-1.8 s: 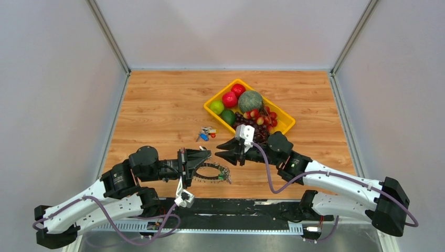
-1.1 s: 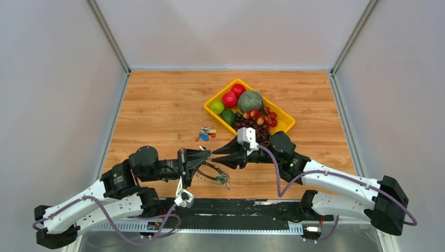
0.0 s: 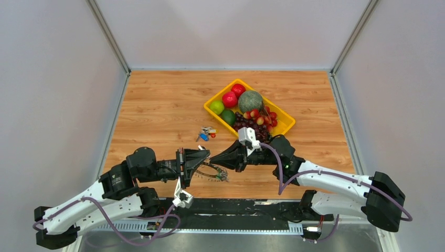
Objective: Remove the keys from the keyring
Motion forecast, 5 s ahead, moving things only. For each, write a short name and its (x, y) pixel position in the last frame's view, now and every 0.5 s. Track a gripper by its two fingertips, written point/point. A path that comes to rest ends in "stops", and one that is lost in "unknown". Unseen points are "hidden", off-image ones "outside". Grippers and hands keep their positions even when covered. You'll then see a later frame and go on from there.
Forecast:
large metal keyring with clips: (210, 171) (214, 166) (212, 167) (211, 169) (212, 170) (214, 172) (216, 173) (218, 174) (222, 171) (227, 174) (217, 163)
key with green tag: (220, 175) (214, 182) (211, 184) (212, 185) (215, 183) (216, 181) (217, 180) (218, 179) (224, 176) (227, 177) hidden
key with blue tag: (226, 179) (218, 190) (214, 193) (215, 193) (219, 190) (223, 189) (224, 191) (225, 192) (234, 188) (237, 189) (225, 164)
robot's left gripper: (210, 153)/(210, 153) (210, 152)/(210, 152) (212, 152)/(212, 152) (215, 152)/(215, 152) (215, 153)/(215, 153) (216, 153)/(216, 153) (216, 154)/(216, 154) (217, 156)/(217, 156) (220, 158)/(220, 158) (222, 156)/(222, 156) (215, 158)/(215, 158)
robot's right gripper: (209, 160)/(209, 160) (214, 158)/(214, 158) (215, 160)/(215, 160) (212, 163)/(212, 163) (209, 162)/(209, 162) (211, 163)/(211, 163) (211, 163)/(211, 163) (215, 162)/(215, 162) (219, 161)/(219, 161) (222, 160)/(222, 160) (223, 155)/(223, 154)

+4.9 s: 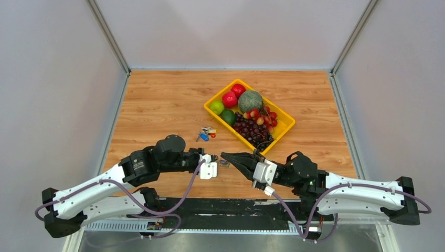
large metal keyring with clips: (217, 162) (218, 172) (216, 179) (218, 178) (219, 178) (219, 177) (218, 176) (216, 178) (218, 177) stops
key with green tag: hidden hidden hidden (226, 184) (221, 186) (219, 183) (217, 182) hidden hidden hidden hidden
key with blue tag: (225, 164) hidden hidden (232, 189) (227, 187) hidden hidden (227, 186) (238, 189) hidden hidden
robot's right gripper: (221, 155)/(221, 155) (229, 165)/(230, 163) (222, 173)/(223, 170) (218, 175)/(219, 170) (216, 174)/(217, 169) (213, 175)/(215, 169) (213, 176)/(215, 166) (212, 175)/(215, 162) (211, 173)/(213, 164) (212, 171)/(213, 166) (215, 171)/(216, 166)

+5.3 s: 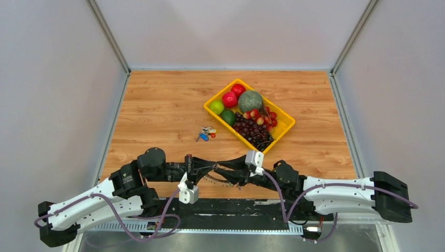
large metal keyring with clips: (220, 175) (222, 174) (225, 173) (229, 172) (232, 172) (230, 169) (230, 171) (229, 174) stops
key with blue tag: (238, 187) hidden hidden hidden (247, 187) hidden hidden (249, 186) (250, 185) (252, 185) (247, 188)
robot's right gripper: (215, 168)/(216, 163) (215, 167)/(217, 162) (218, 166)/(220, 162) (220, 169)/(221, 165) (221, 173)/(222, 168) (221, 175)/(222, 169) (221, 170)/(222, 165) (222, 167)/(223, 163) (225, 166)/(225, 163) (228, 167)/(228, 163) (230, 173)/(229, 169)

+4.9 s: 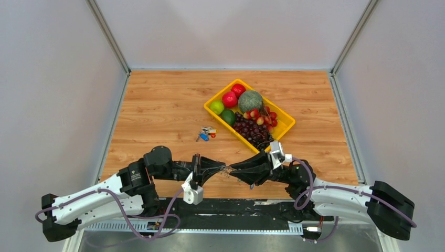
large metal keyring with clips: (234, 173) (220, 182) (223, 171) (220, 171) (223, 175) (221, 180) (219, 184) (219, 179) (215, 173) stops
key with green tag: hidden hidden (241, 184) hidden hidden hidden (233, 178) hidden hidden hidden (218, 187)
key with blue tag: (252, 186) (216, 199) (232, 188) (218, 185) (235, 185) (238, 182) (239, 181) (232, 188) (227, 188) (226, 187) (226, 184)
robot's left gripper: (224, 165)/(224, 165) (221, 165)/(221, 165) (222, 159)/(222, 159) (222, 161)/(222, 161) (220, 166)/(220, 166) (220, 170)/(220, 170) (214, 173)/(214, 173) (209, 164)/(209, 164) (210, 159)/(210, 159) stops
robot's right gripper: (230, 172)/(229, 168) (238, 174)/(238, 154) (236, 169)/(239, 155) (236, 166)/(239, 156) (235, 168)/(238, 158) (231, 173)/(232, 167) (229, 169)/(230, 161) (224, 168)/(225, 159) (217, 168)/(218, 160) (212, 169)/(212, 160) (211, 167)/(211, 167)

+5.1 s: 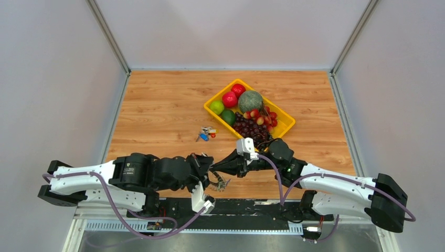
large metal keyring with clips: (213, 174) (213, 173) (215, 172) (221, 170) (224, 168) (225, 165) (226, 169) (225, 181) (223, 193) (222, 191) (222, 186)
key with green tag: (218, 187) (214, 188) (215, 186) (224, 182) (231, 177) (234, 173) hidden hidden hidden (232, 211) (236, 203)
key with blue tag: (226, 184) (217, 200) (220, 196) (231, 191) (238, 182) (239, 179) (239, 188) (236, 204) (233, 221) (230, 215) (230, 203)
robot's left gripper: (212, 160)/(212, 160) (212, 158)/(212, 158) (212, 159)/(212, 159) (213, 158)/(213, 158) (218, 157)/(218, 157) (221, 158)/(221, 158) (224, 161)/(224, 161) (228, 166)/(228, 166) (228, 172)/(228, 172) (223, 183)/(223, 183) (222, 178)/(222, 178)
robot's right gripper: (211, 168)/(211, 168) (213, 165)/(213, 165) (217, 164)/(217, 164) (218, 158)/(218, 158) (222, 155)/(222, 155) (224, 152)/(224, 152) (226, 153)/(226, 153) (227, 155)/(227, 155) (236, 148)/(236, 148) (237, 151)/(242, 143) (234, 174)/(237, 161)

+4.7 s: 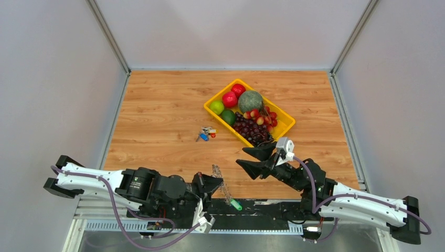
large metal keyring with clips: (221, 184) (222, 187) (222, 189) (224, 188) (222, 186) (224, 184) (225, 184) (224, 186) (224, 185) (224, 185) (227, 177)
key with green tag: (235, 204) (237, 202) (238, 199) (237, 202) (237, 200) (236, 201) (239, 198) (240, 191) (239, 189) (241, 192) hidden
key with blue tag: (229, 203) (230, 204) (232, 205) (236, 208) (231, 205) (226, 207) (231, 205) (237, 197) (236, 195) (234, 202) (239, 184)
robot's left gripper: (222, 182)/(222, 182) (222, 177)/(222, 177) (222, 177)/(222, 177) (222, 177)/(222, 177) (222, 176)/(222, 176) (222, 174)/(222, 174) (223, 175)/(223, 175) (223, 175)/(223, 175) (223, 175)/(223, 175) (223, 173)/(223, 173) (223, 171)/(223, 171)
robot's right gripper: (237, 160)/(242, 150) (229, 181)/(232, 167) (224, 183)/(225, 170) (222, 184)/(222, 178) (221, 184)/(221, 184) (228, 177)/(228, 177) (231, 173)/(232, 169) (227, 182)/(228, 171) (222, 179)/(222, 177) (223, 174)/(223, 174) (227, 167)/(227, 167)

